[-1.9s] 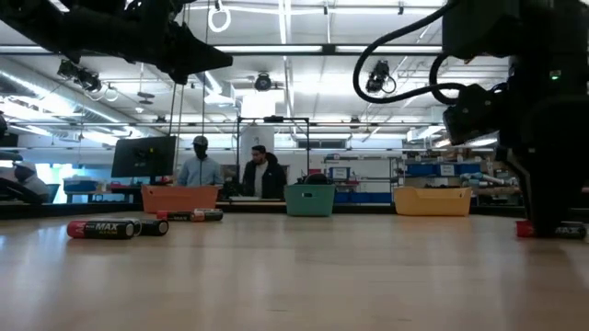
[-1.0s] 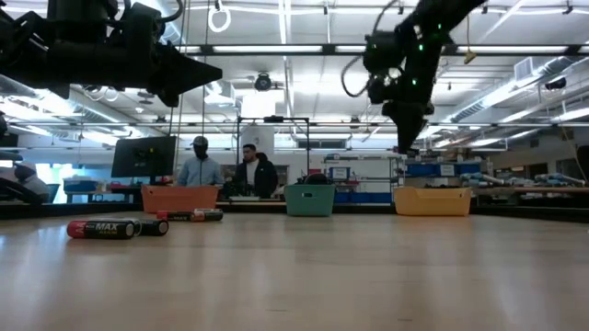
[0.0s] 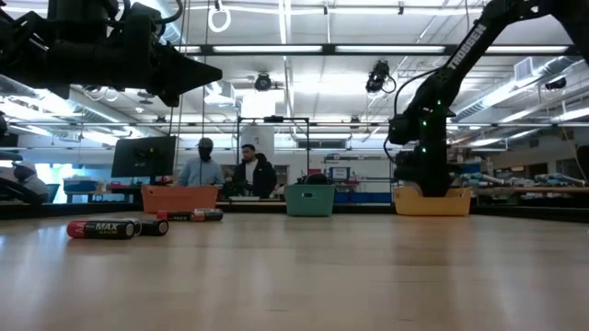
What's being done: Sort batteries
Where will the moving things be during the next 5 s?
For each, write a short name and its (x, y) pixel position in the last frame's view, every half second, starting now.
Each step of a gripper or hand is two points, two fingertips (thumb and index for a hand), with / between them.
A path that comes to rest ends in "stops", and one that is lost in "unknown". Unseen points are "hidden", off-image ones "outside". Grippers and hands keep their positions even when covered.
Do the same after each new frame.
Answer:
robot's left gripper: (222, 74)/(222, 74) (221, 70)/(221, 70) (220, 78)/(220, 77) (180, 106)/(180, 106) (159, 183)/(153, 181) (146, 217)/(126, 214) (151, 221)/(131, 219) stops
robot's right gripper: (430, 210)/(433, 210) (429, 203)/(437, 202) (417, 141)/(418, 141) (395, 140)/(395, 140) (386, 130)/(386, 130) stops

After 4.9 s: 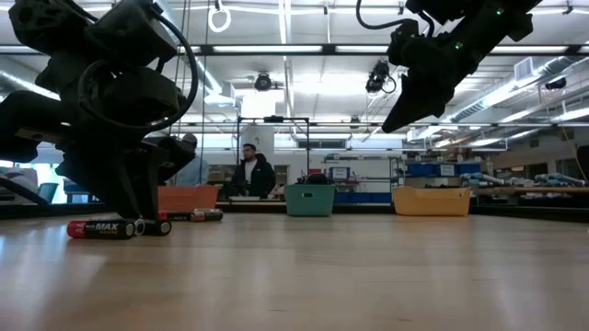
black battery: (147, 227) (147, 227) (189, 204) (228, 178) (196, 184) (178, 188) hidden hidden hidden hidden hidden
robot's left gripper: (150, 219)/(132, 219) (153, 232)/(129, 234) (169, 227)/(161, 228) (240, 168)/(239, 168) (199, 173)/(201, 173) (175, 194)/(177, 195) (180, 207)/(183, 207) (186, 188)/(196, 188) (219, 152)/(219, 152) (230, 132)/(230, 132) (214, 167)/(214, 167)
robot's right gripper: (385, 130)/(385, 131) (385, 130)/(385, 131) (385, 130)/(385, 131) (386, 131)/(386, 131) (388, 132)/(388, 132) (388, 131)/(388, 132) (387, 131)/(387, 131) (387, 131)/(387, 131) (387, 129)/(387, 129) (422, 126)/(422, 127) (421, 125)/(421, 126)

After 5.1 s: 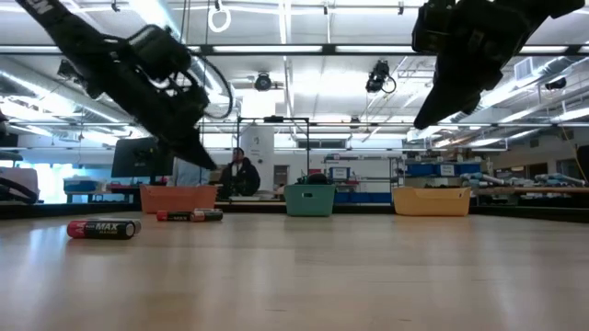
silver and black battery: (208, 212) (208, 212) (206, 212) (228, 190) (257, 166) (307, 167) (310, 181) hidden hidden hidden hidden
human hand: outside outside outside outside outside outside (158, 19)/(59, 3) (133, 144)/(16, 86) (155, 166)/(27, 96) (179, 131)/(41, 32) outside
robot's left gripper: (215, 170)/(215, 170) (211, 199)/(211, 199) (215, 216)/(216, 218) (215, 216)/(215, 217) (266, 163)/(267, 163) (318, 167)/(319, 166) (317, 185)/(318, 185) (314, 199)/(315, 198) (308, 204)/(310, 204) (325, 169)/(325, 169) (312, 120)/(312, 120)
robot's right gripper: (419, 126)/(419, 127) (416, 128)/(416, 129) (419, 130)/(418, 130) (419, 130)/(419, 130) (420, 130)/(419, 131) (422, 133)/(422, 133) (422, 133)/(422, 133) (423, 134)/(422, 134) (422, 134)/(422, 134) (430, 119)/(430, 121) (499, 118)/(494, 124)

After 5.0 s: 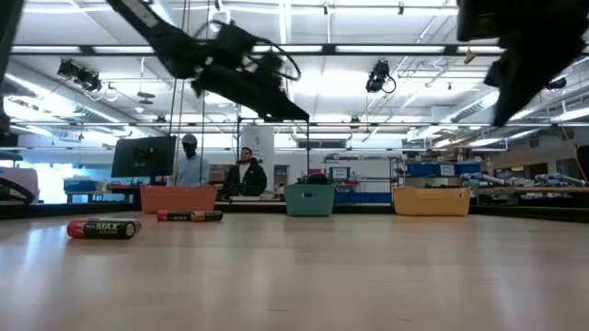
copper and black battery: hidden hidden hidden hidden hidden hidden hidden hidden hidden (410, 90) (343, 37)
silver and black battery: hidden hidden hidden hidden hidden hidden hidden (587, 232) (546, 237) (464, 239) (387, 239)
robot's left gripper: (309, 117)/(309, 117) (269, 111)/(269, 111) (266, 117)/(266, 117) (265, 119)/(265, 119) (264, 122)/(264, 122) (264, 122)/(264, 122) (264, 123)/(264, 123) (264, 122)/(264, 122) (266, 119)/(266, 118) (275, 75)/(275, 74) (274, 15)/(271, 11)
robot's right gripper: (509, 118)/(502, 125) outside outside outside outside outside outside outside outside (514, 135)/(507, 137) (326, 34)/(326, 39)

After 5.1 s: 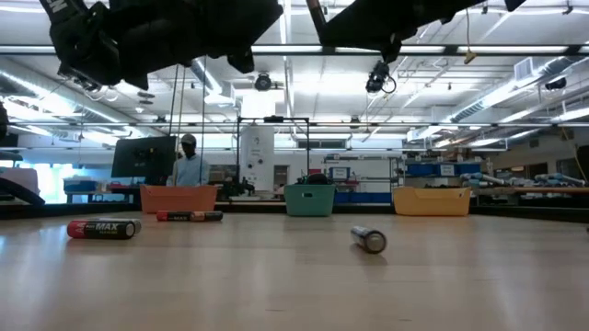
copper and black battery: (318, 17) (318, 11) (319, 10) (320, 9) (321, 10) (321, 10) (317, 7) (308, 2) hidden hidden hidden
silver and black battery: (368, 239) (315, 239) (277, 239) (263, 238) (268, 238) (283, 239) (303, 239) (330, 239) (362, 239) (395, 239) (431, 239)
robot's left gripper: (282, 10)/(277, 1) (313, 11)/outside outside outside (324, 0)/outside outside outside outside (234, 123)/(235, 122) (188, 178)/(191, 178) (178, 201)/(180, 202)
robot's right gripper: (322, 35)/(323, 39) (319, 28)/(320, 32) (319, 28)/(320, 32) (319, 27)/(320, 31) (320, 29)/(320, 33) (320, 28)/(320, 33) (320, 30)/(321, 35) (333, 32)/(335, 44) (351, 89)/(351, 90) (355, 106)/(355, 107) (353, 114)/(353, 114)

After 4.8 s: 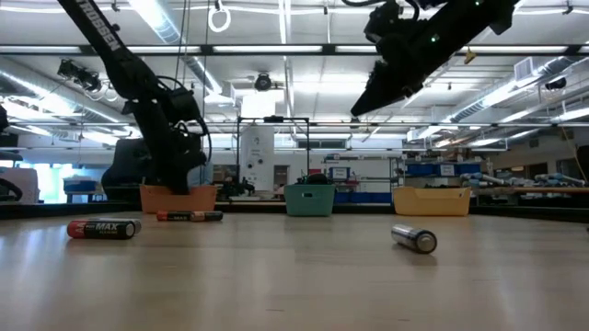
silver and black battery: (414, 239) (456, 239) (501, 239) (550, 240) (585, 238) hidden hidden hidden hidden hidden hidden
red and black MAX battery: (178, 216) (178, 216) (178, 216) (178, 216) (178, 216) (178, 216) (182, 209) (203, 171) (222, 130) (235, 71) (242, 35)
robot's left gripper: (182, 196)/(185, 196) (177, 202)/(182, 203) (191, 172)/(195, 173) (203, 143)/(203, 142) (170, 177)/(169, 176) (163, 204)/(160, 206) (166, 222)/(164, 225) (165, 219)/(165, 220) (227, 126)/(227, 124) (235, 60)/(234, 57) (252, 51)/(251, 48)
robot's right gripper: (353, 114)/(353, 114) (353, 114)/(353, 114) (353, 114)/(353, 114) (354, 114)/(354, 114) (354, 114)/(354, 114) (354, 114)/(354, 114) (354, 114)/(355, 114) (354, 113)/(354, 113) (305, 96)/(306, 97) (268, 43)/(271, 50) (259, 20)/(265, 38)

